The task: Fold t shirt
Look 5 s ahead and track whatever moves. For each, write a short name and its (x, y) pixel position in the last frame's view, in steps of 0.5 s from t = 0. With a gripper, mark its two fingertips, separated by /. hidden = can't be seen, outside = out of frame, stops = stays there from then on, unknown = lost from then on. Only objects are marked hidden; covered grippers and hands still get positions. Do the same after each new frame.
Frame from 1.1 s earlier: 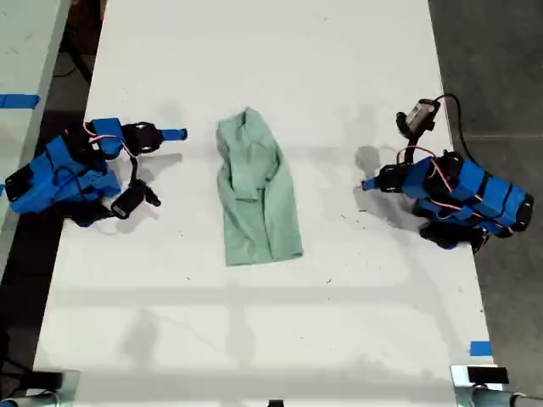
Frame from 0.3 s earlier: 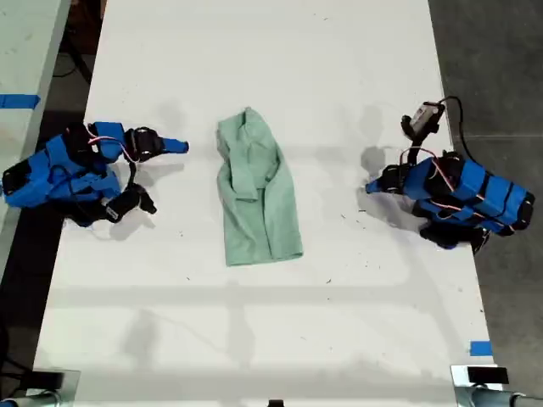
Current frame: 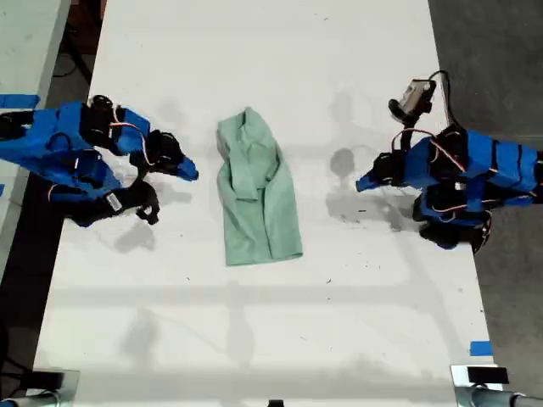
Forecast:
robot's left gripper: (201, 176)/(201, 176) (237, 247)/(254, 249) (235, 258)/(242, 259) (241, 260)/(241, 260) (247, 262)/(248, 262) (236, 257)/(237, 257) (246, 168)/(247, 168) (218, 92)/(222, 90) (196, 126)/(196, 126) (187, 152)/(187, 152) (184, 142)/(184, 142)
robot's right gripper: (362, 187)/(361, 186) (311, 220)/(297, 222) (298, 231)/(282, 236) (302, 243)/(284, 250) (292, 253)/(290, 254) (278, 254)/(277, 255) (275, 171)/(270, 173) (327, 113)/(300, 114) (362, 172)/(361, 172) (366, 195)/(365, 195) (361, 189)/(360, 189)

